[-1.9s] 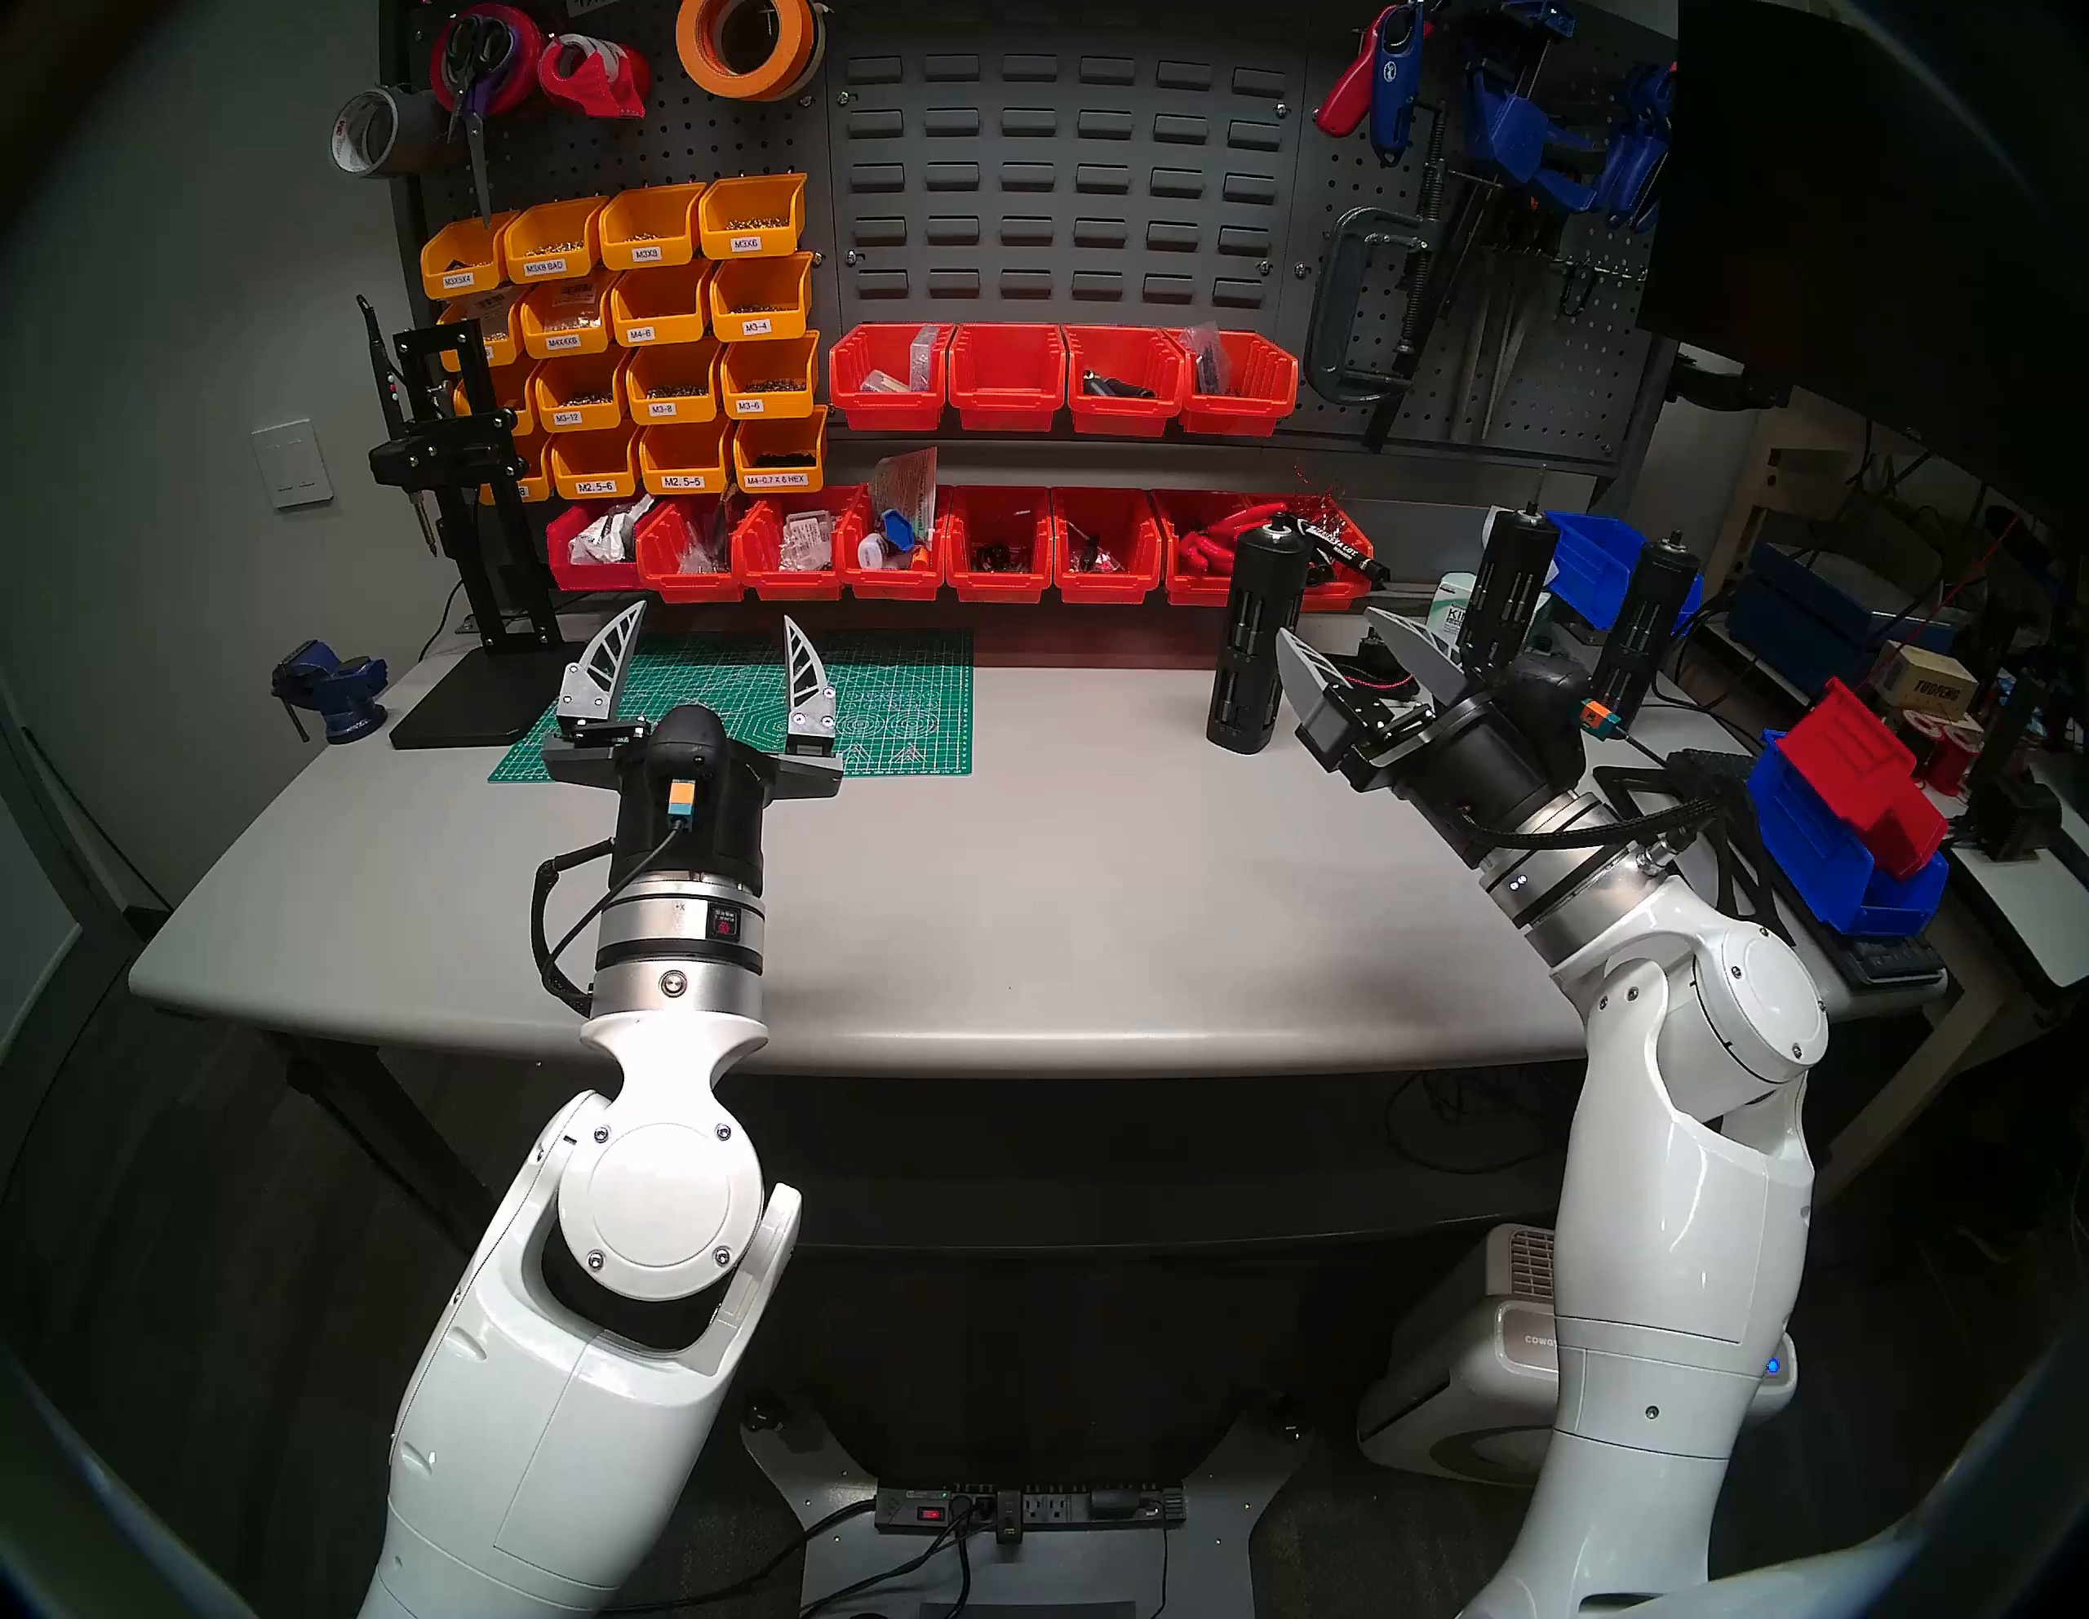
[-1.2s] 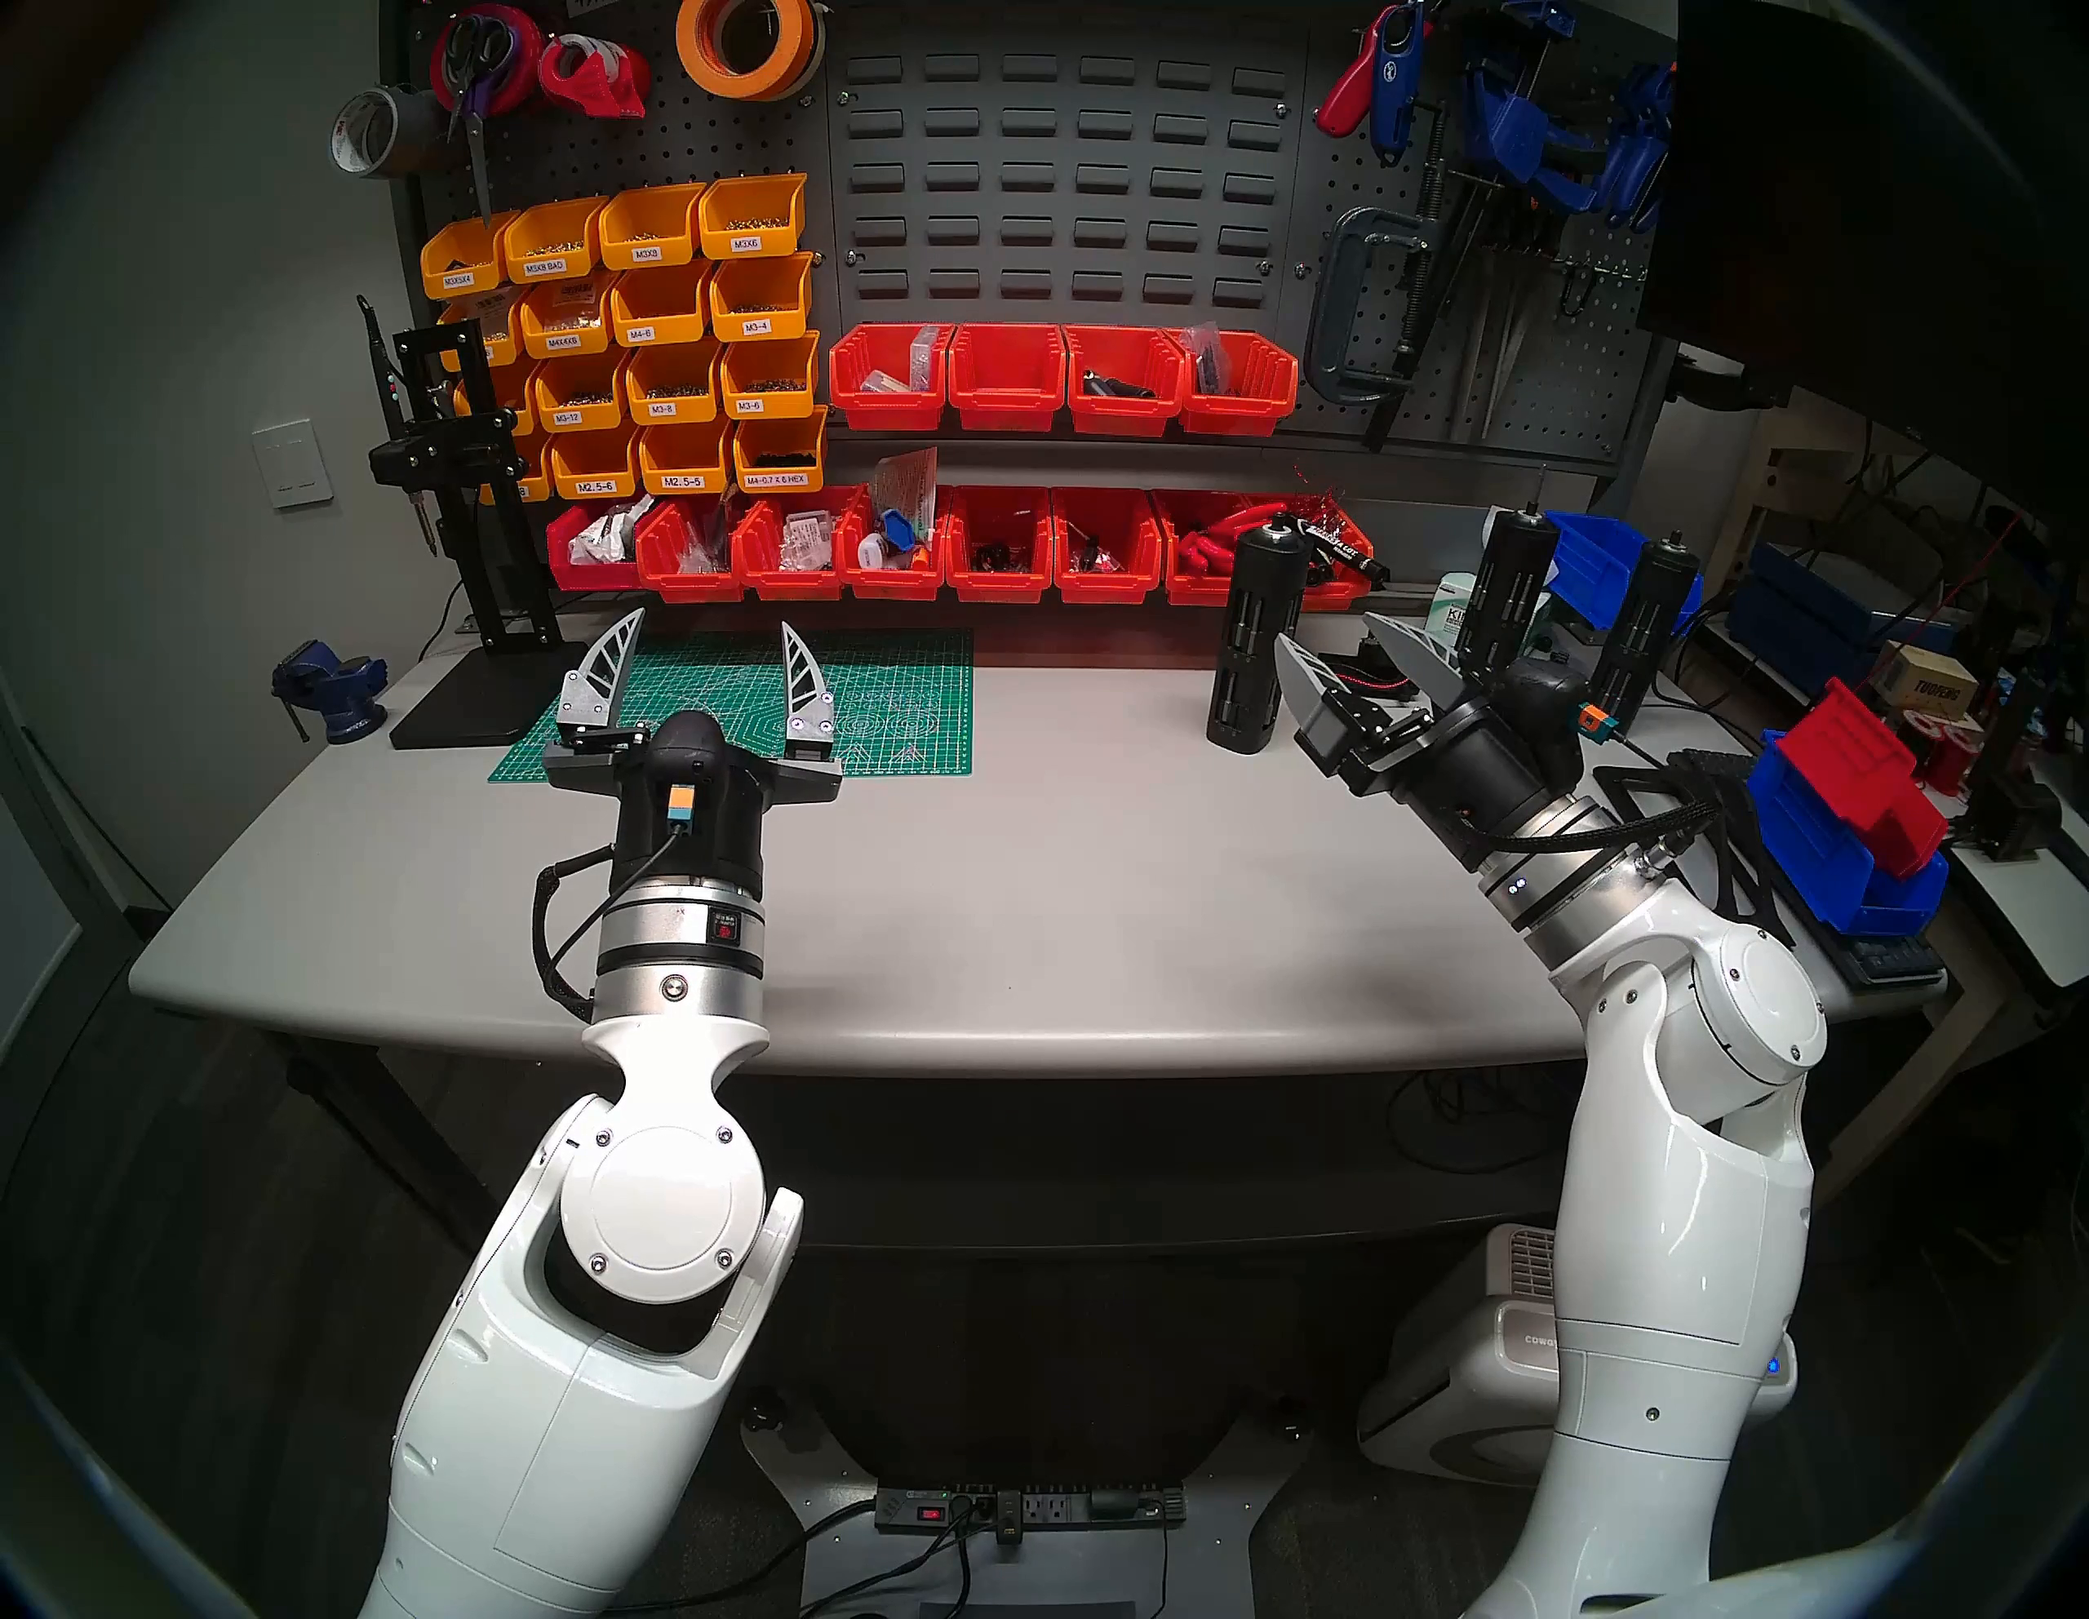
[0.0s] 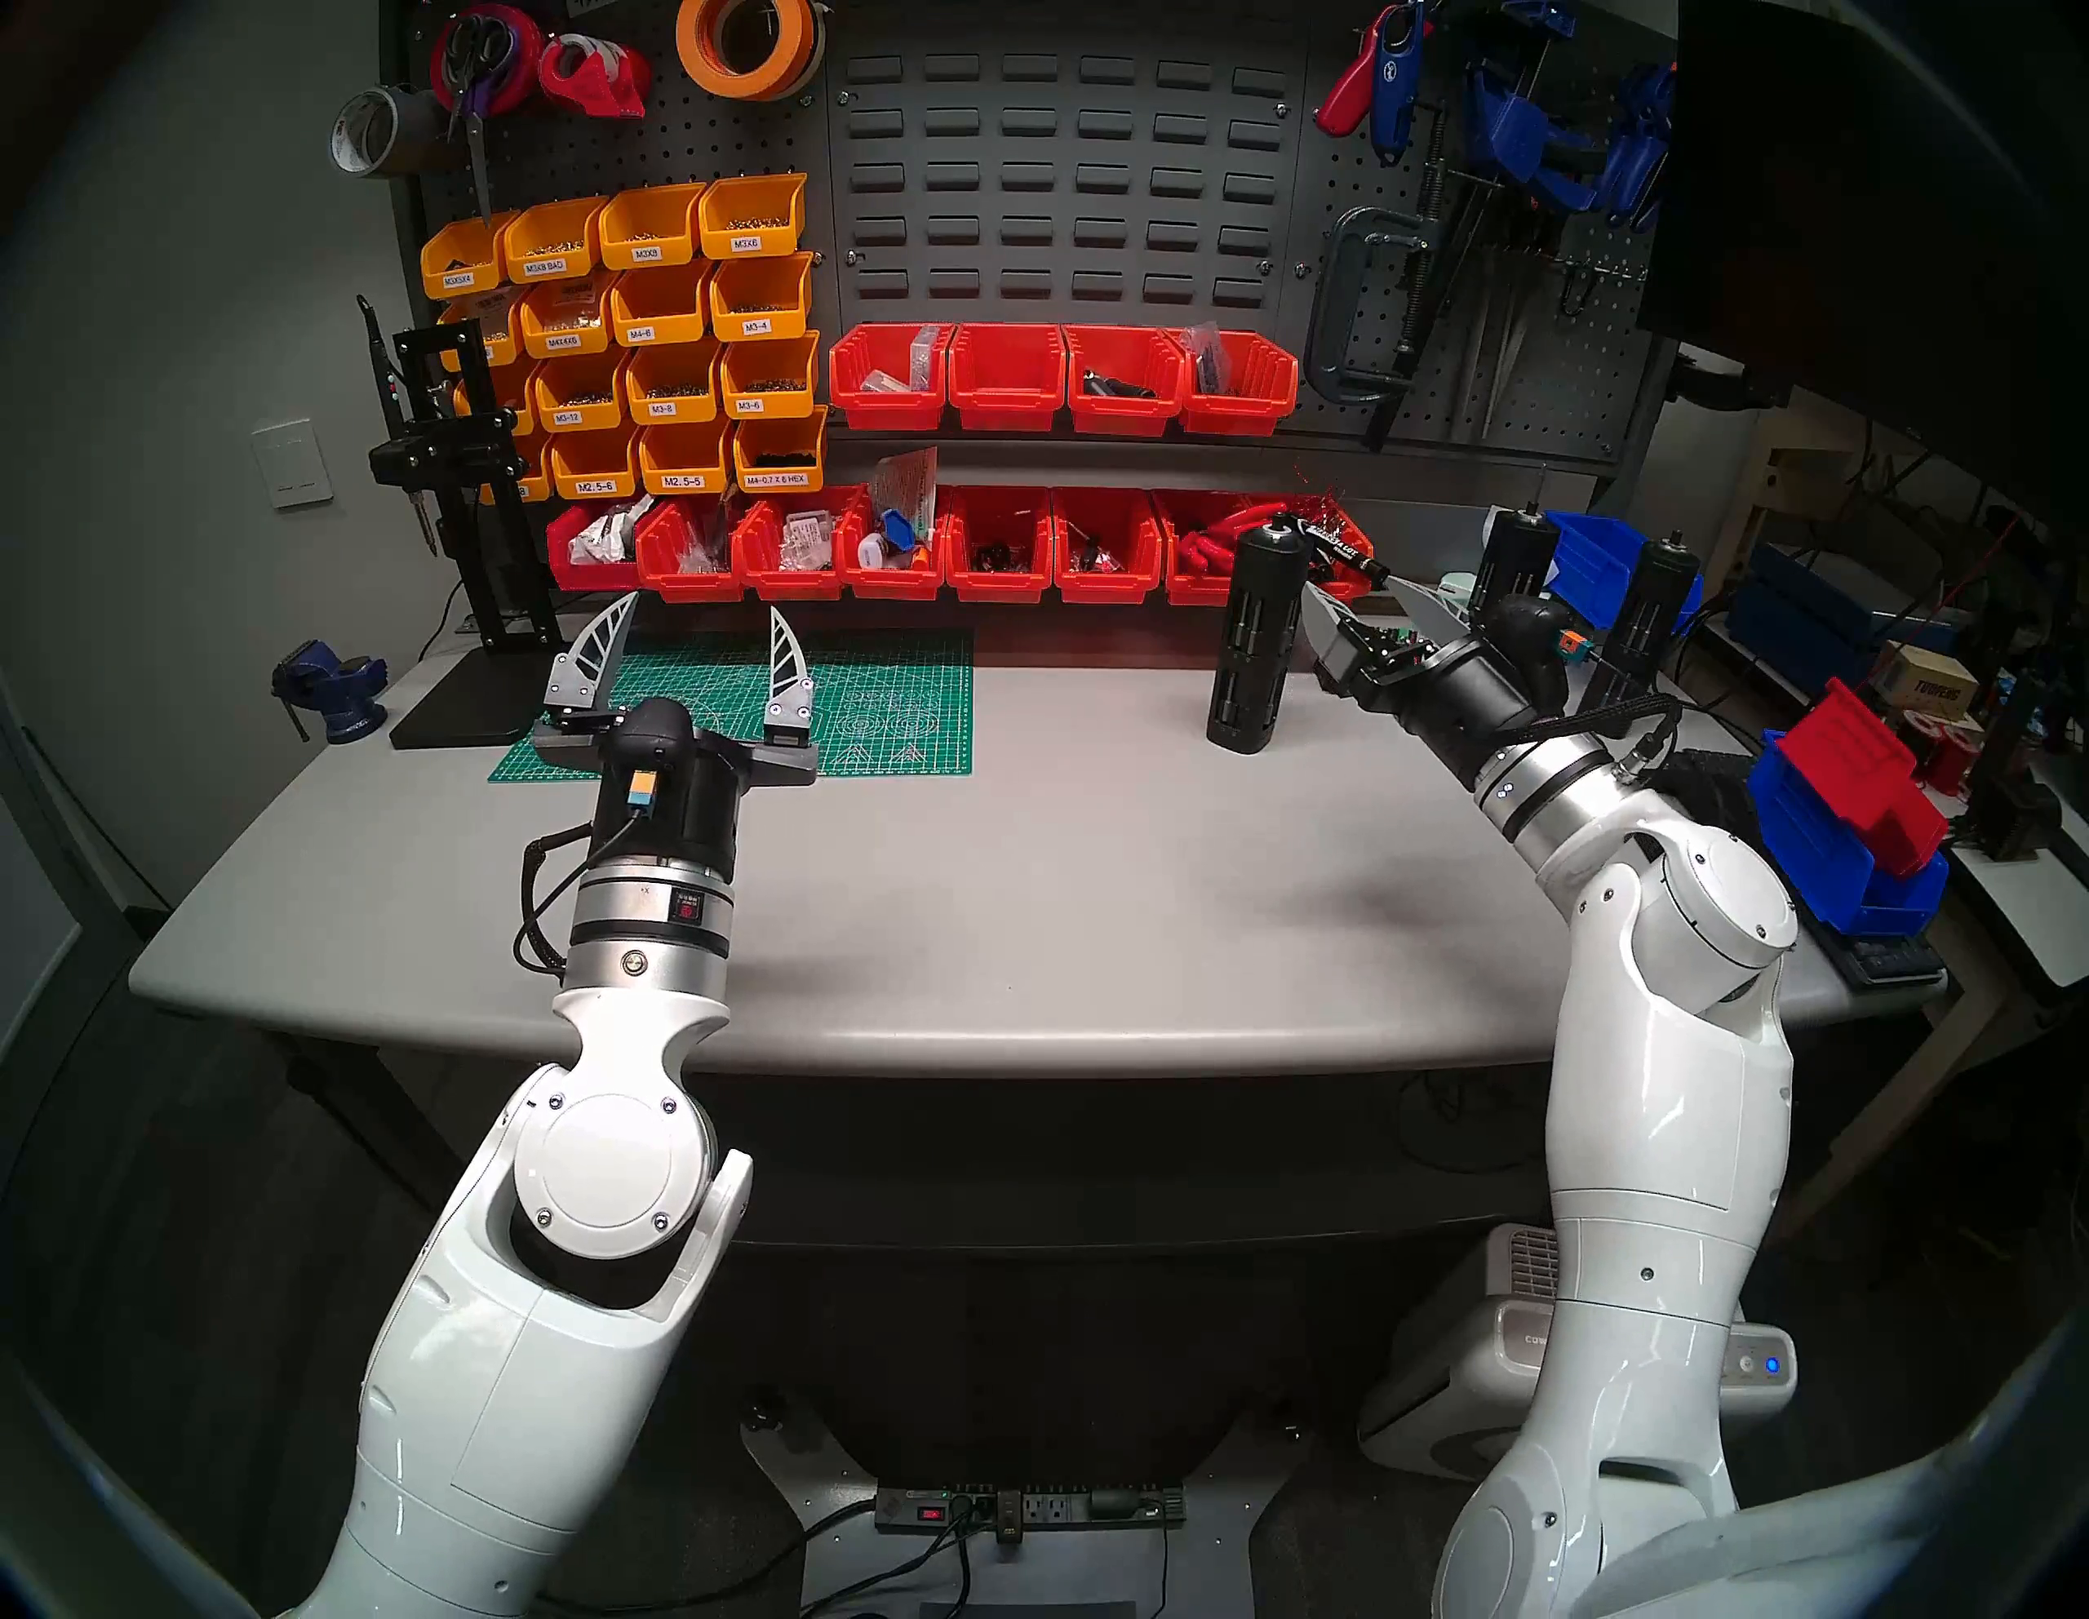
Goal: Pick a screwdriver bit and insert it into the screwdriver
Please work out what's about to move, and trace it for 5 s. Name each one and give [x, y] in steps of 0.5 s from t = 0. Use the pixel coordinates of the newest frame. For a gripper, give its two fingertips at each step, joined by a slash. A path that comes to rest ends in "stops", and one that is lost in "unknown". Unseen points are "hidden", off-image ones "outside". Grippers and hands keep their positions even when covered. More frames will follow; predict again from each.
black cylindrical screwdriver: [1257, 636] [1257, 636] [1257, 636] [1257, 636] [1257, 636] [1257, 636] [1257, 636] [1257, 636] [1255, 637] [1244, 637] [1210, 628]
robot's left gripper: [623, 650]/[763, 665] [614, 648]/[755, 661] [603, 648]/[744, 658] [589, 644]/[732, 653] [577, 641]/[721, 648] [564, 636]/[709, 642] [554, 630]/[701, 636] [543, 623]/[691, 627] [534, 622]/[682, 624] [547, 630]/[691, 632] [596, 649]/[734, 657]
robot's right gripper: [1421, 615]/[1344, 623] [1385, 619]/[1315, 622] [1368, 587]/[1300, 593] [1363, 573]/[1297, 580] [1345, 571]/[1281, 580] [1341, 572]/[1278, 582] [1328, 560]/[1268, 570] [1324, 564]/[1264, 574] [1313, 566]/[1273, 574] [1299, 572]/[1273, 579] [1272, 544]/[1248, 555]

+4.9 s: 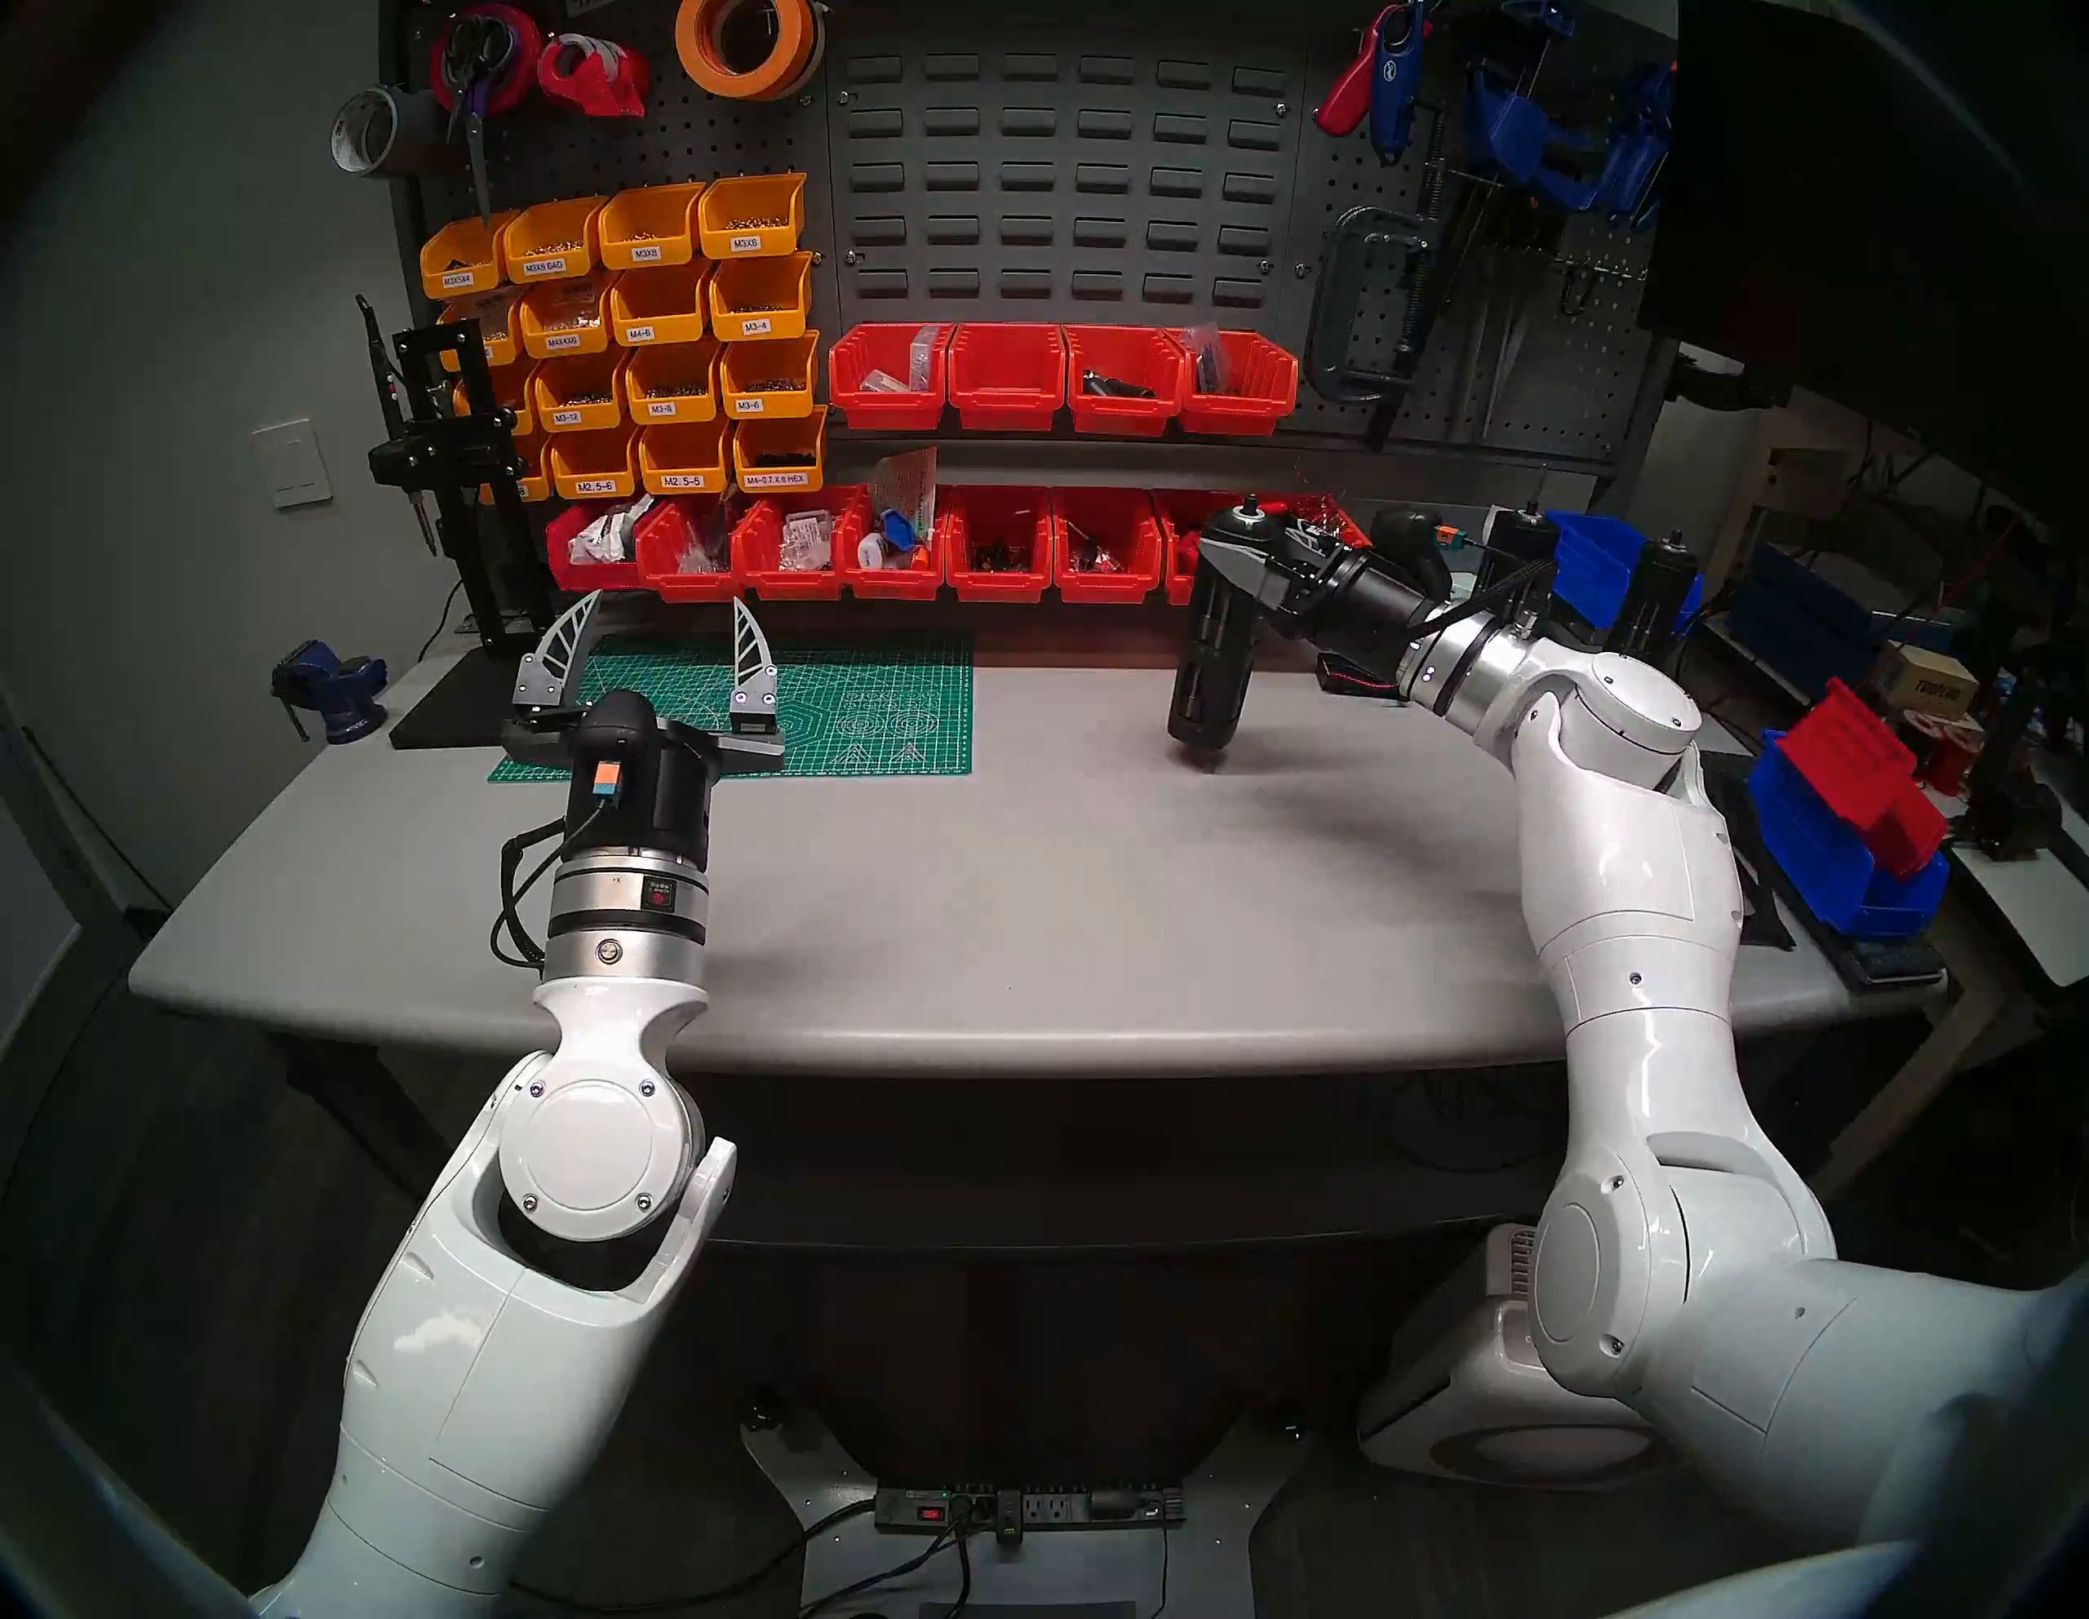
black cylindrical screwdriver: [1221, 627] [1165, 635] [1110, 643] [1084, 690] [1068, 726] [1064, 738] [1062, 740] stops
robot's right gripper: [1282, 552]/[1258, 563] [1235, 534]/[1214, 548] [1176, 555]/[1156, 570] [1141, 595]/[1121, 609] [1116, 640]/[1095, 659] [1123, 646]/[1101, 664] [1119, 656]/[1097, 674] [1103, 664]/[1083, 682] [1106, 663]/[1086, 681] [1122, 646]/[1082, 684] [1151, 603]/[1110, 646]

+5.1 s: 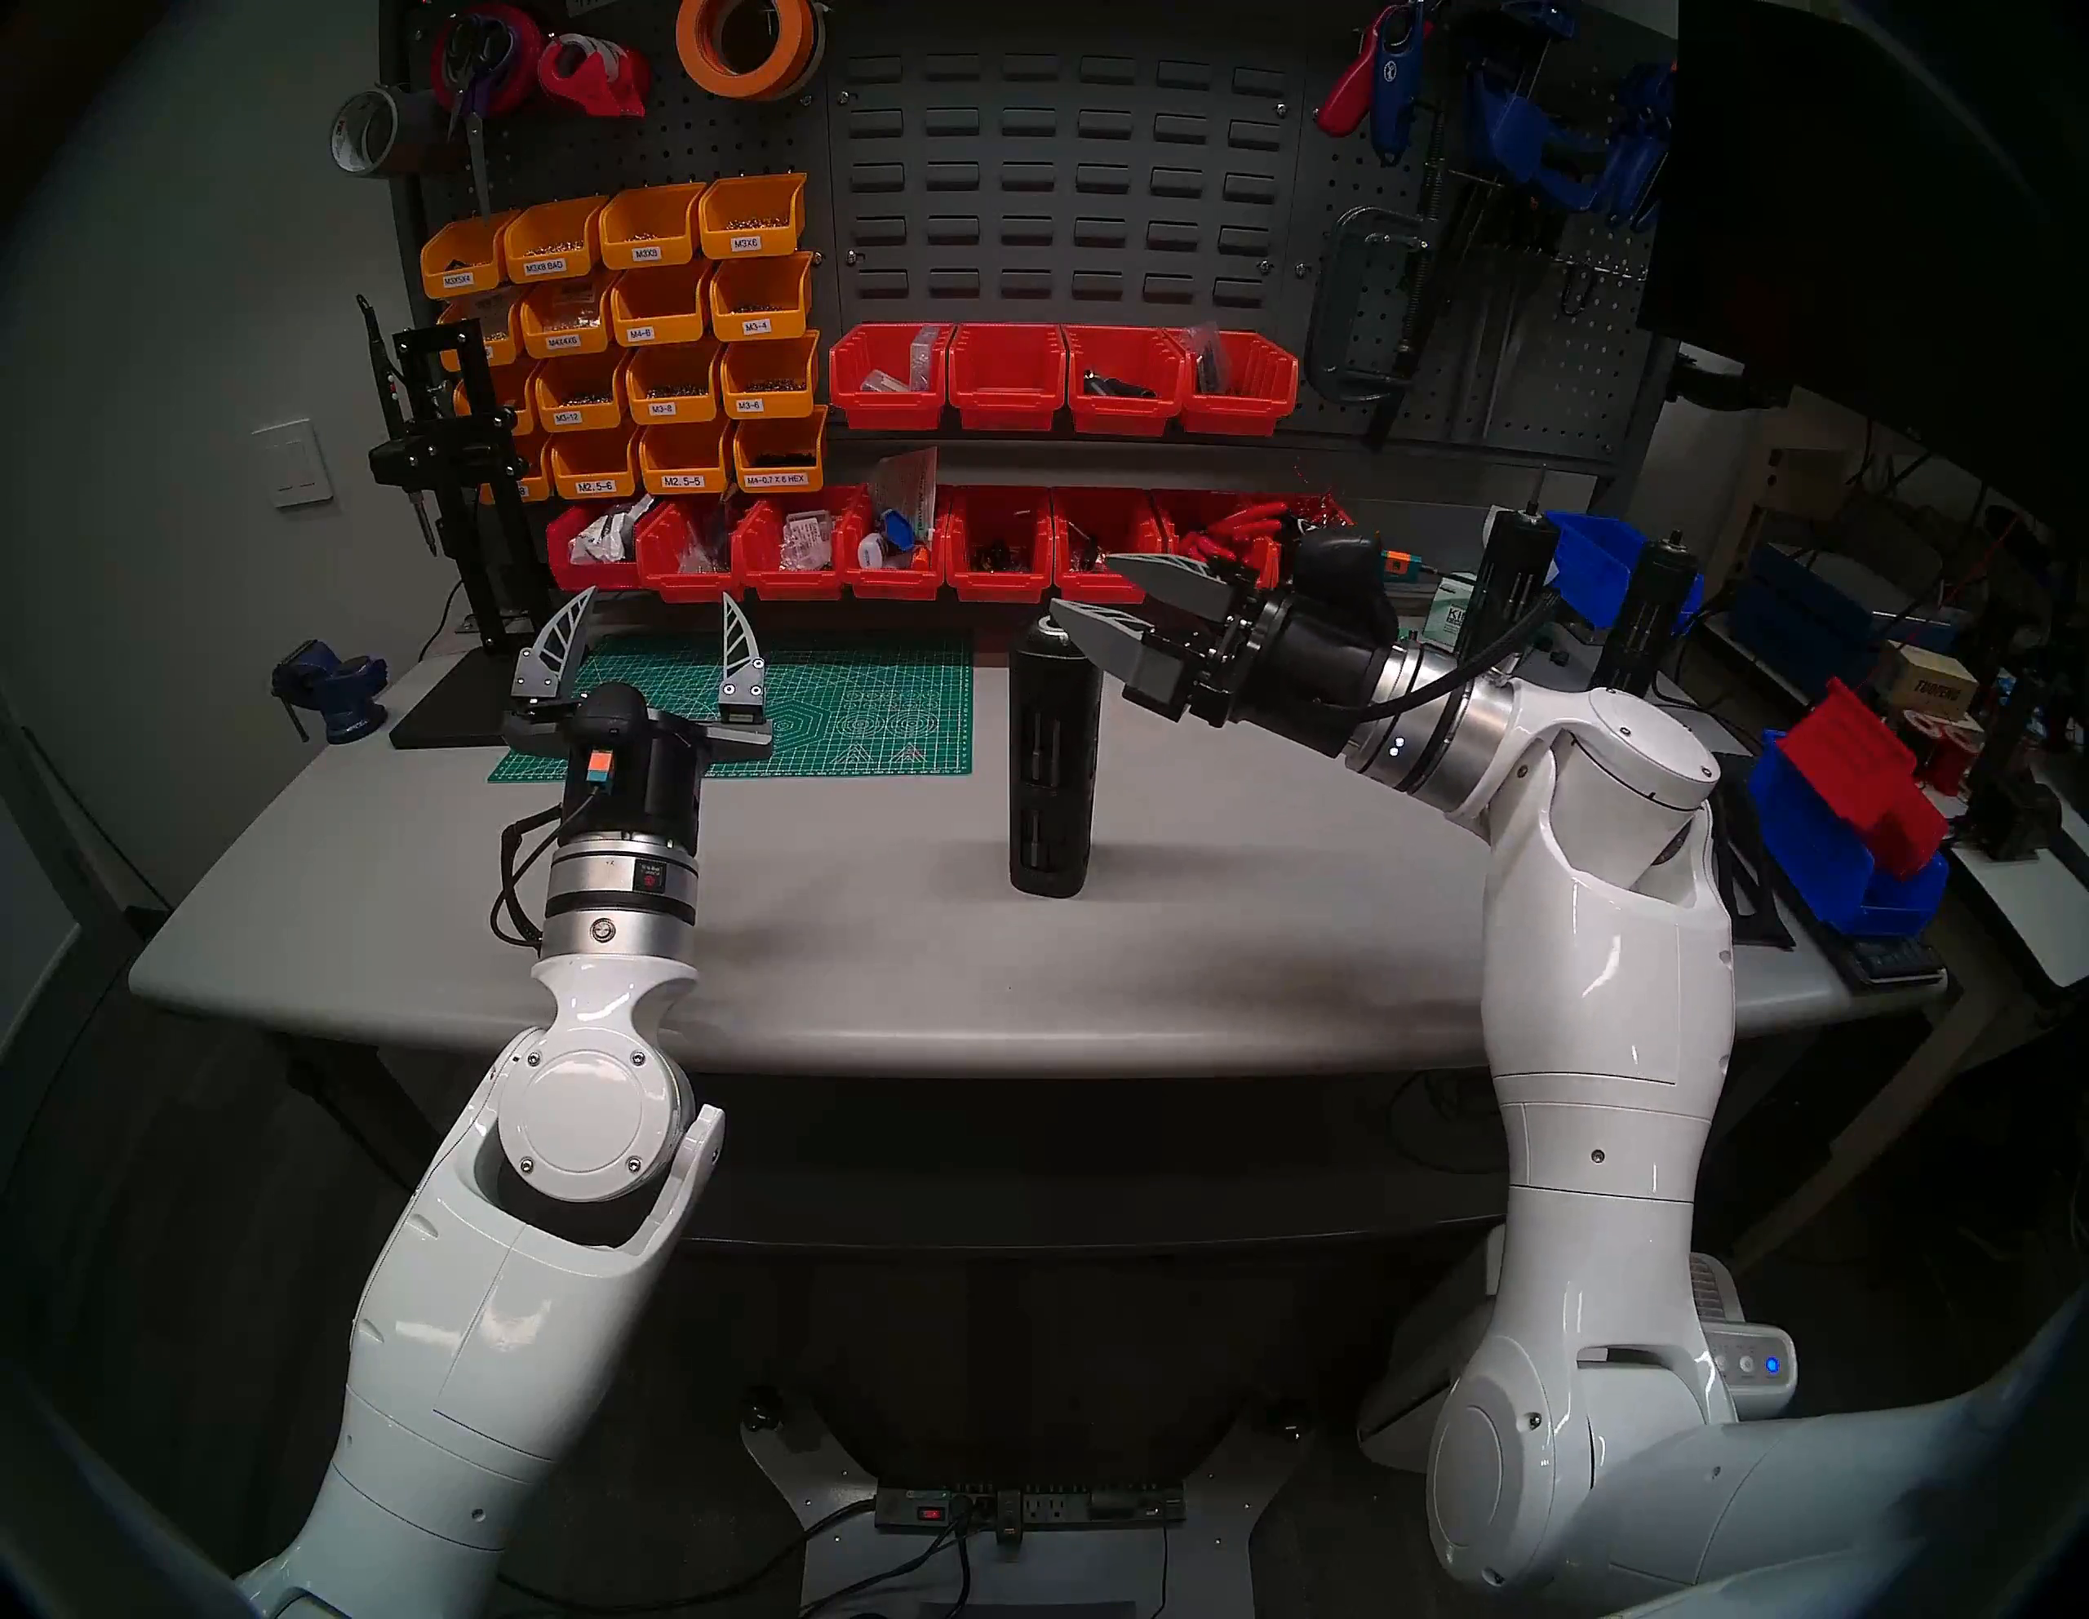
robot's left gripper: [585, 642]/[718, 648] [622, 645]/[753, 654] [646, 634]/[776, 644] [639, 629]/[770, 636] [637, 624]/[769, 632] [634, 619]/[767, 629] [629, 615]/[764, 624] [619, 627]/[752, 635] [640, 640]/[762, 652] [660, 619]/[781, 633] [654, 611]/[778, 623]
robot's right gripper: [1165, 586]/[1125, 631] [1253, 615]/[1214, 664] [1254, 637]/[1213, 683] [1242, 658]/[1224, 672] [1233, 661]/[1215, 675] [1261, 592]/[1215, 627] [1263, 584]/[1216, 616] [1239, 677]/[1184, 727] [1199, 742]/[1128, 790] [1228, 760]/[1161, 804] [1213, 772]/[1172, 800]

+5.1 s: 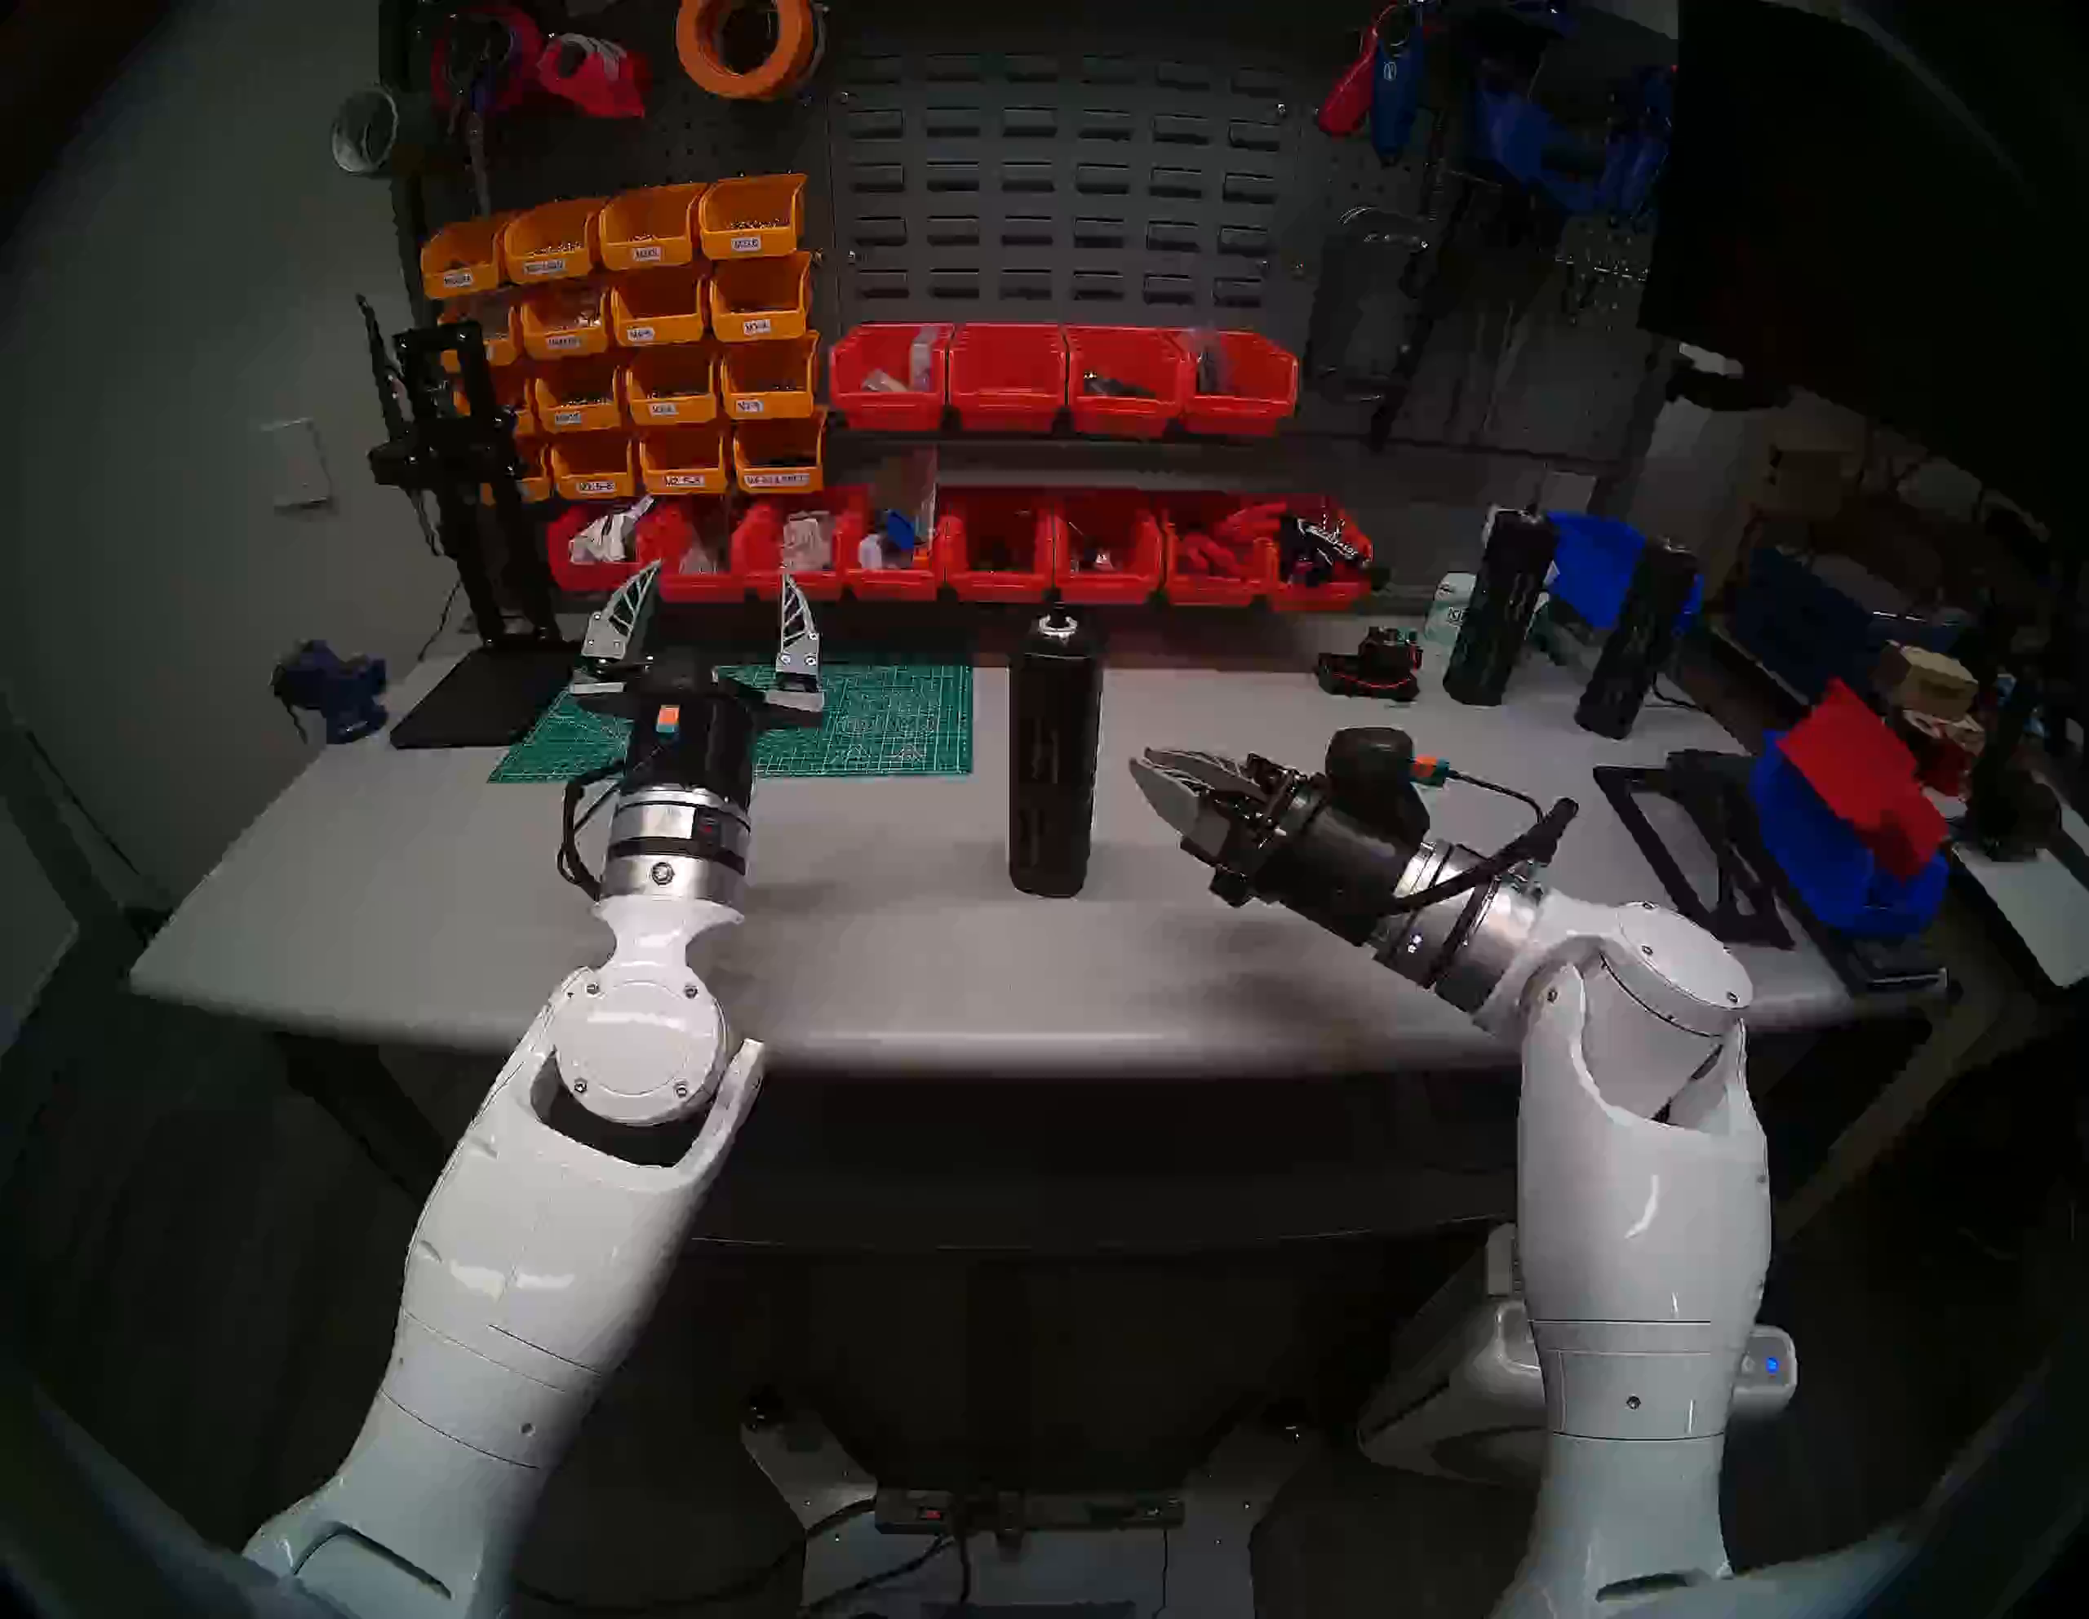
robot's left gripper: [652, 610]/[776, 621] [643, 608]/[769, 617] [633, 604]/[761, 611] [623, 599]/[752, 607] [615, 597]/[745, 604] [610, 597]/[741, 604] [602, 597]/[733, 603] [593, 601]/[725, 606] stops
robot's right gripper: [1209, 778]/[1178, 799] [1198, 752]/[1180, 767] [1179, 749]/[1162, 763] [1172, 744]/[1156, 759] [1163, 739]/[1149, 753] [1167, 735]/[1153, 747] [1157, 742]/[1145, 753] [1148, 747]/[1136, 758] stops

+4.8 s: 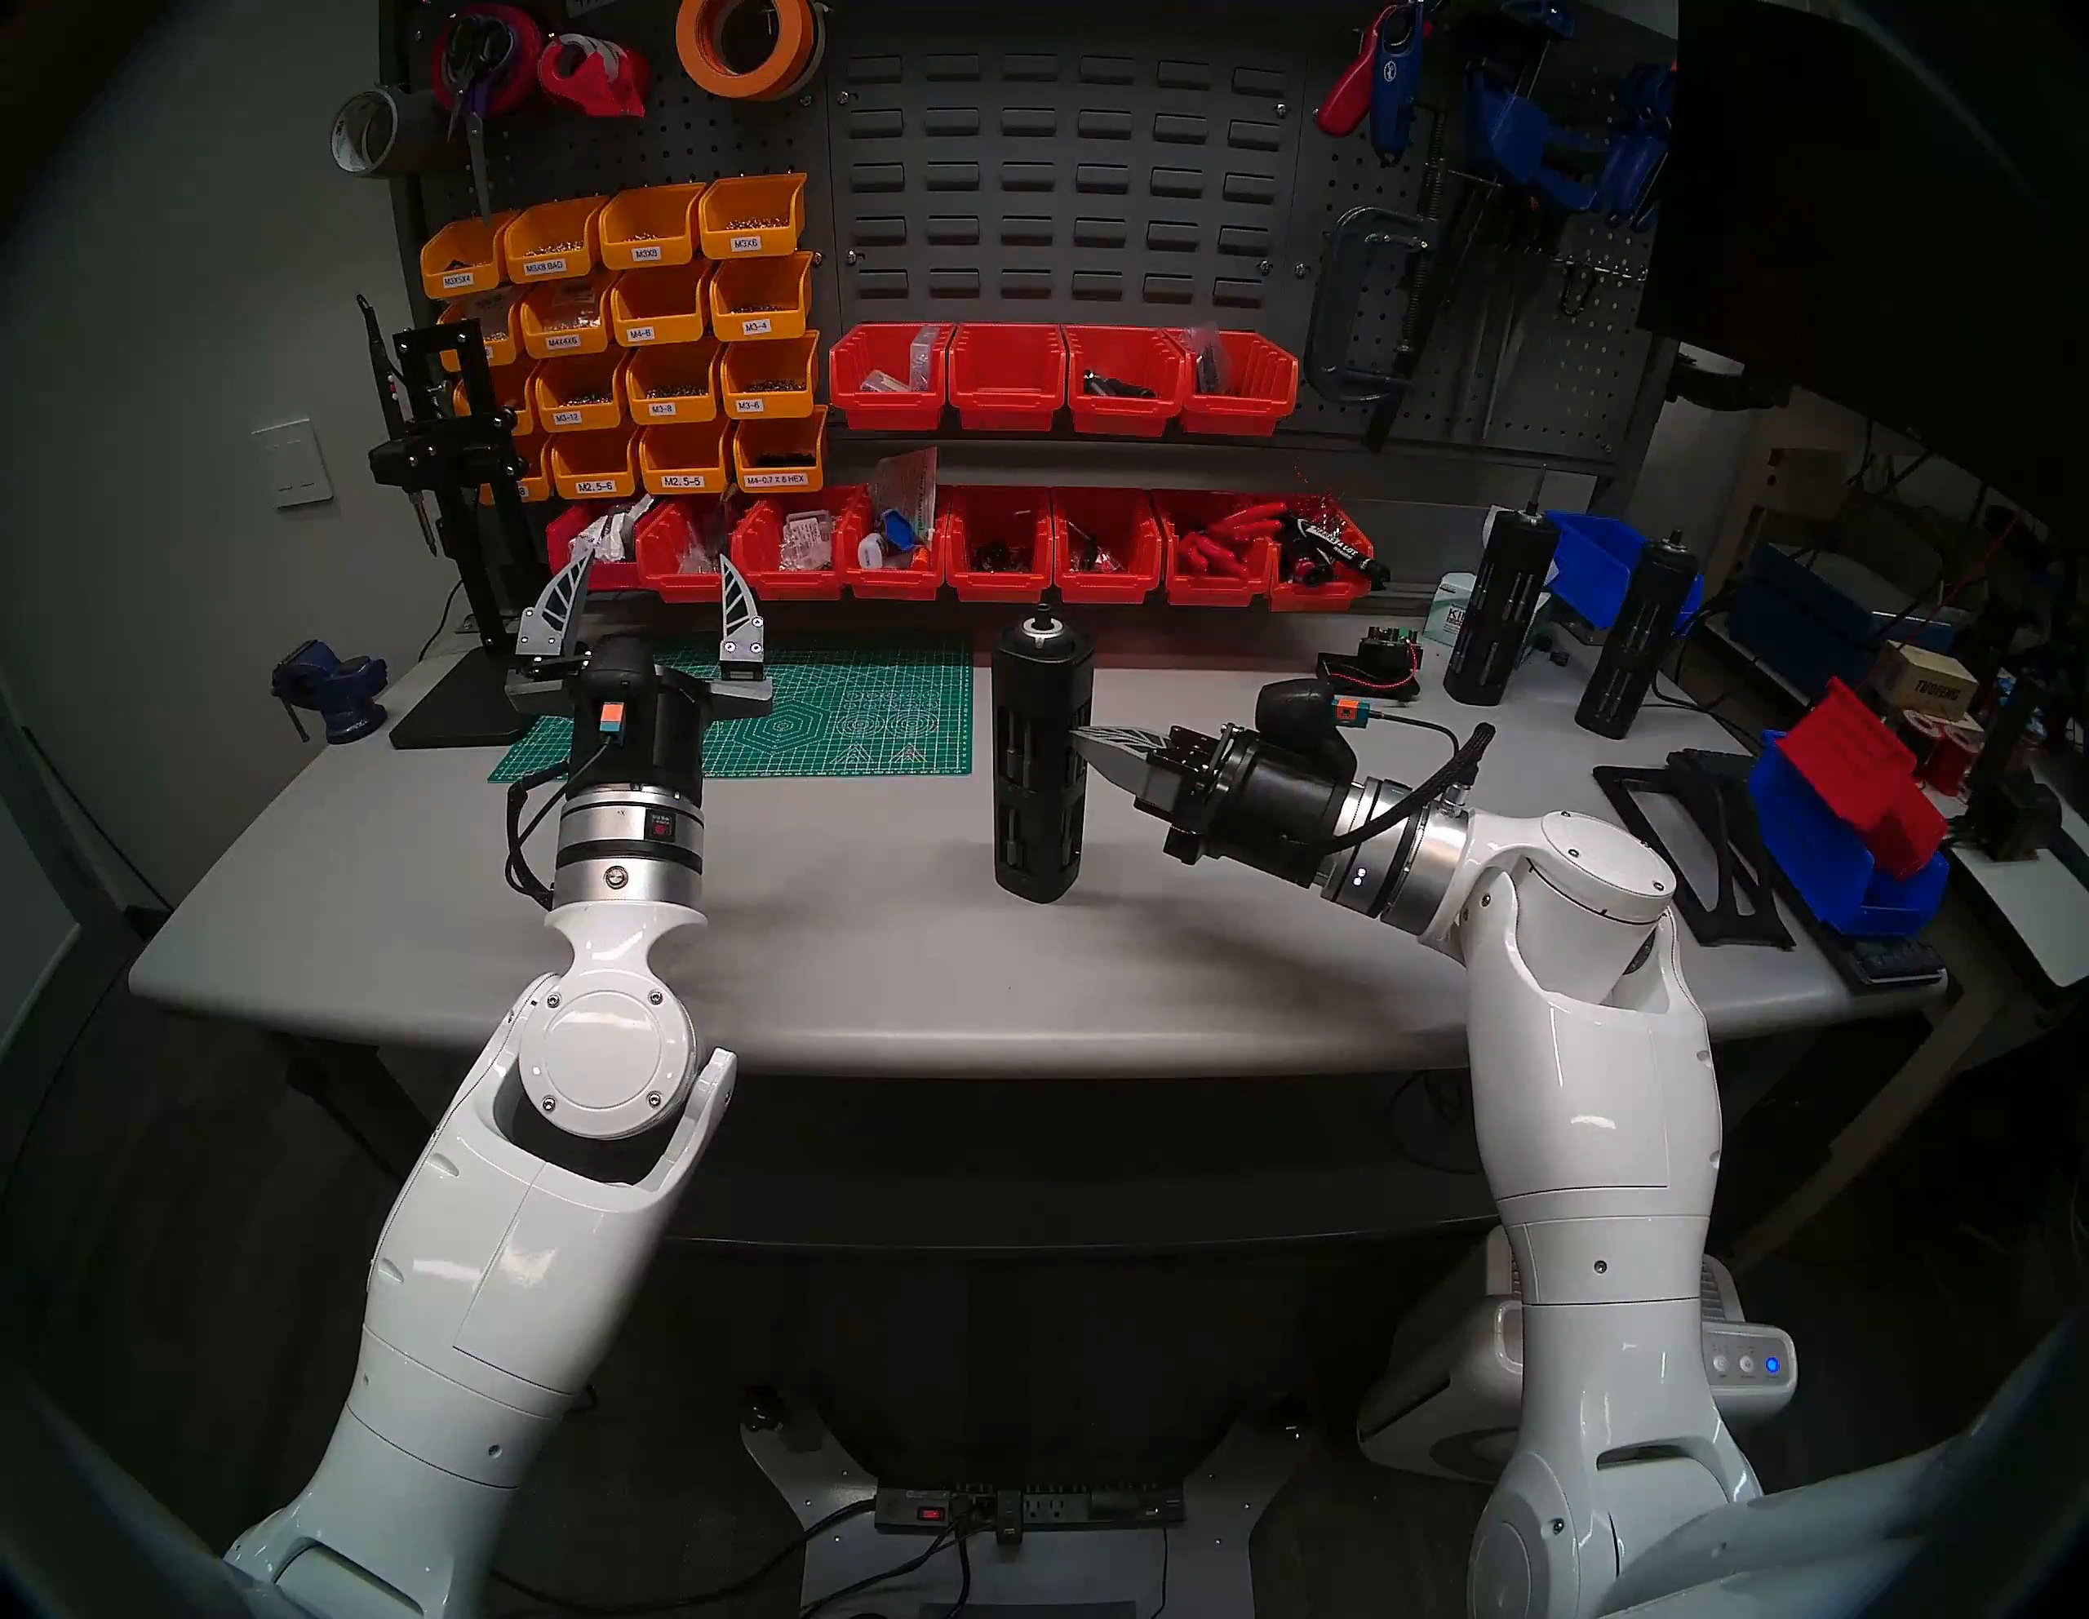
small dark screwdriver bit: [1071, 761] [1084, 747] [1103, 705] [1100, 656] [1092, 610] [1066, 578] [1053, 577] [1047, 582] stops
robot's right gripper: [1132, 757]/[1128, 761] [1148, 749]/[1147, 750] [1174, 708]/[1173, 710] [1181, 653]/[1180, 655] [1165, 609]/[1164, 610] [1136, 571]/[1135, 572] [1117, 567]/[1115, 569] [1114, 571]/[1112, 572] stops

